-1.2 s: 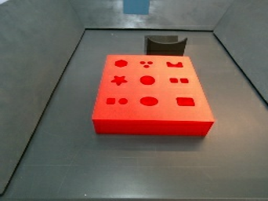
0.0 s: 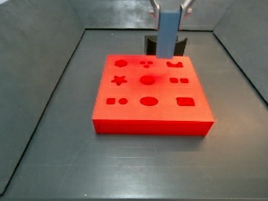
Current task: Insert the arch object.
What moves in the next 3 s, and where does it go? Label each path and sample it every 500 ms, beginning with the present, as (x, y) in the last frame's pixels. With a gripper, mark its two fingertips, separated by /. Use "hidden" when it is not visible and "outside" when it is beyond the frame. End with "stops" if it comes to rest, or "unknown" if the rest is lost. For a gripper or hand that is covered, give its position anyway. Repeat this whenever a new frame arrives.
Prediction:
blue arch peg: (167, 34) (176, 40) (181, 43) (180, 45) (179, 46) (179, 48) (178, 50)
gripper: (176, 27)/(158, 27) (185, 34)/(169, 34) (193, 38)/(177, 38) (189, 39)/(173, 39) (188, 40)/(172, 40) (188, 40)/(172, 40) (185, 44)/(170, 44)

